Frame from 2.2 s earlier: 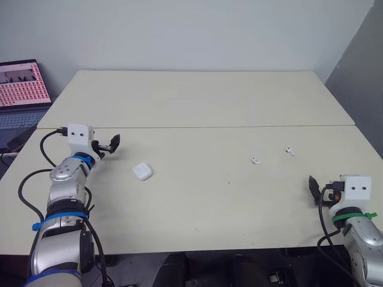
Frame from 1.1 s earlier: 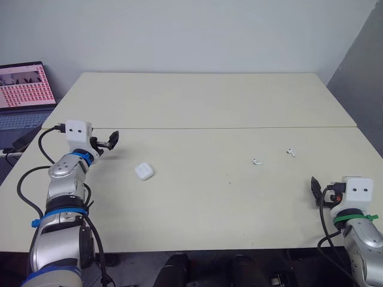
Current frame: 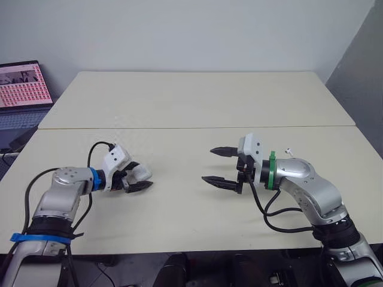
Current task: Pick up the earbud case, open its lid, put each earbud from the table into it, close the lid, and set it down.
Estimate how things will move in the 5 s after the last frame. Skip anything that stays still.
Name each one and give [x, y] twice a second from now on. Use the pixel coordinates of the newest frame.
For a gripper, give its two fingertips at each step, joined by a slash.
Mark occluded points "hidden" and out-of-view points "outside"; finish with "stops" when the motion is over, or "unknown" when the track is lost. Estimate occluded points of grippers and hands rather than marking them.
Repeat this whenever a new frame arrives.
white earbud case: [143, 172] [145, 169] [190, 142] [195, 141] [209, 137] [217, 137] [208, 146] [208, 147] [207, 143] [207, 139] [212, 137]
left gripper: [154, 182]/[142, 164] [154, 176]/[144, 161] [193, 154]/[194, 130] [196, 154]/[198, 129] [199, 151]/[199, 123] [204, 148]/[202, 121] [206, 151]/[208, 137] [205, 153]/[208, 142] [204, 149]/[204, 140] [206, 146]/[204, 137] [211, 146]/[208, 138]
right gripper: [201, 178]/[209, 151] [205, 174]/[215, 149] [187, 151]/[200, 139] [181, 148]/[196, 140] [195, 143]/[209, 135] [208, 144]/[220, 134] [201, 154]/[211, 144] [201, 155]/[211, 144] [209, 148]/[223, 132] [211, 141]/[229, 122] [218, 130]/[238, 117]

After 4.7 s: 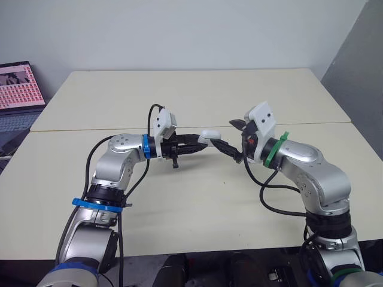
white earbud case: [209, 138] [212, 134] [206, 124] [206, 125] [205, 128] [205, 131] [206, 132] [205, 133] [205, 133] [208, 126] [213, 118]
white earbud: hidden [253, 160] [253, 160] [258, 163] [278, 182] [303, 203] [301, 203] [301, 204] [299, 204] hidden hidden
left gripper: [208, 145]/[205, 137] [212, 143]/[208, 136] [208, 133]/[203, 127] [208, 134]/[203, 129] [208, 137]/[202, 132] [208, 139]/[202, 134] [210, 140]/[202, 135] [208, 141]/[201, 137] [208, 142]/[200, 137] [212, 135]/[204, 130] [216, 127]/[208, 122]
right gripper: [209, 139]/[229, 122] [225, 135]/[244, 123] [242, 166]/[255, 152] [249, 166]/[254, 158] [271, 185]/[274, 178] [293, 207]/[296, 194] [293, 211]/[297, 197] [292, 213]/[296, 199] [293, 211]/[296, 199] [266, 169]/[269, 162] [232, 119]/[235, 117]

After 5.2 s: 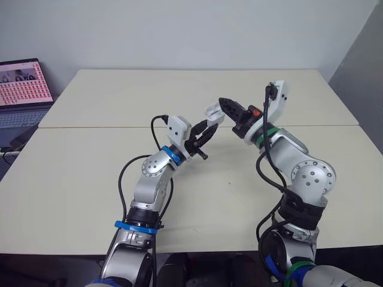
white earbud case: [214, 114] [215, 113] [213, 114] [213, 114] [215, 114] [197, 114] [180, 114] [180, 115] [180, 115] stops
left gripper: [218, 123]/[210, 119] [219, 122]/[211, 118] [218, 123]/[210, 119] [218, 123]/[209, 119] [218, 123]/[210, 119] [201, 123]/[192, 119] [184, 123]/[175, 119] [184, 123]/[175, 120] [184, 123]/[176, 119] stops
right gripper: [219, 99]/[221, 99] [210, 104]/[212, 104] [204, 103]/[208, 103] [203, 101]/[207, 102] [207, 100]/[211, 102] [211, 135]/[219, 130] [214, 169]/[227, 158] [221, 172]/[223, 169] [217, 167]/[219, 165] [213, 172]/[214, 167] [212, 178]/[209, 162]

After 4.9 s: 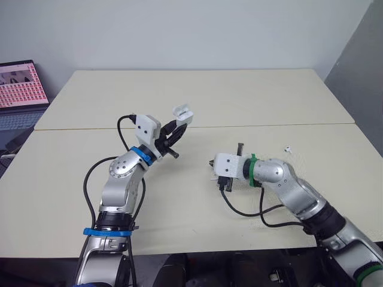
white earbud case: [183, 115] [184, 114] [184, 114] [184, 114] [184, 114] [184, 114] [184, 114] [184, 114] [188, 116] [192, 115] [193, 114]
white earbud: [215, 177] hidden hidden [215, 175] [215, 175] [215, 175] [215, 175] [216, 175] [267, 182] [274, 184] [272, 184]
left gripper: [187, 123]/[178, 120] [188, 123]/[179, 119] [188, 123]/[179, 119] [189, 123]/[179, 120] [188, 123]/[179, 120] [187, 123]/[178, 120] [188, 123]/[179, 120] [188, 123]/[179, 120] [192, 124]/[183, 121] [196, 123]/[188, 120] [197, 123]/[189, 119]
right gripper: [212, 178]/[209, 162] [214, 180]/[211, 164] [217, 184]/[211, 170] [222, 190]/[215, 177] [219, 189]/[215, 177] [208, 175]/[214, 158] [208, 185]/[215, 167] [211, 178]/[212, 172] [263, 183]/[267, 180] [266, 183]/[281, 181] [264, 183]/[280, 182]

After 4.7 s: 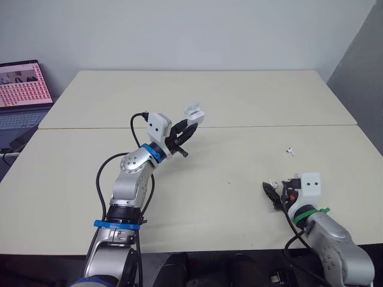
white earbud case: [194, 114] [193, 115] [192, 115] [191, 115] [191, 116] [191, 116] [190, 116] [191, 117] [193, 120] [192, 123] [191, 124]
left gripper: [198, 123]/[189, 119] [197, 123]/[188, 119] [196, 123]/[188, 120] [195, 124]/[187, 120] [195, 124]/[186, 120] [195, 124]/[186, 121] [194, 124]/[186, 121] [195, 125]/[186, 122] [196, 128]/[187, 125] [196, 131]/[186, 127] [195, 132]/[186, 129]
right gripper: [263, 182]/[282, 181] [264, 184]/[278, 183] [266, 186]/[275, 184] [268, 188]/[271, 186] [268, 186]/[271, 184] [268, 184]/[270, 182] [269, 181]/[271, 179] [273, 175]/[277, 171] [271, 183]/[280, 168] [267, 190]/[274, 169] [266, 191]/[271, 173]

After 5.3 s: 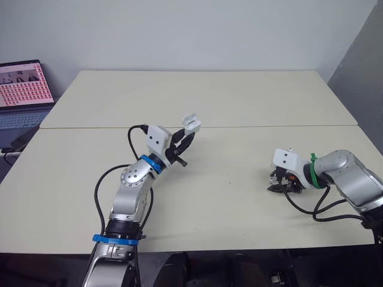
white earbud case: [191, 124] [194, 127] [192, 129] [195, 127] [214, 118] [220, 114] [221, 113] [221, 113] [218, 115] [208, 118] [199, 120]
white earbud: [273, 181] [273, 181] [273, 182] [268, 181] hidden hidden hidden hidden [217, 113] [207, 116] [197, 119]
left gripper: [195, 132]/[186, 129] [197, 135]/[188, 132] [197, 137]/[188, 134] [199, 135]/[190, 132] [217, 127]/[209, 123] [224, 123]/[215, 119] [225, 122]/[217, 118] [225, 122]/[216, 118] [221, 124]/[212, 120] [212, 126]/[203, 122] [202, 128]/[194, 125]
right gripper: [267, 189]/[270, 175] [267, 187]/[270, 175] [268, 186]/[269, 179] [256, 173]/[258, 168] [219, 110]/[224, 109] [214, 101]/[220, 100] [215, 105]/[221, 102] [213, 106]/[223, 103] [221, 113]/[235, 109] [244, 127]/[257, 124] [266, 141]/[280, 138]

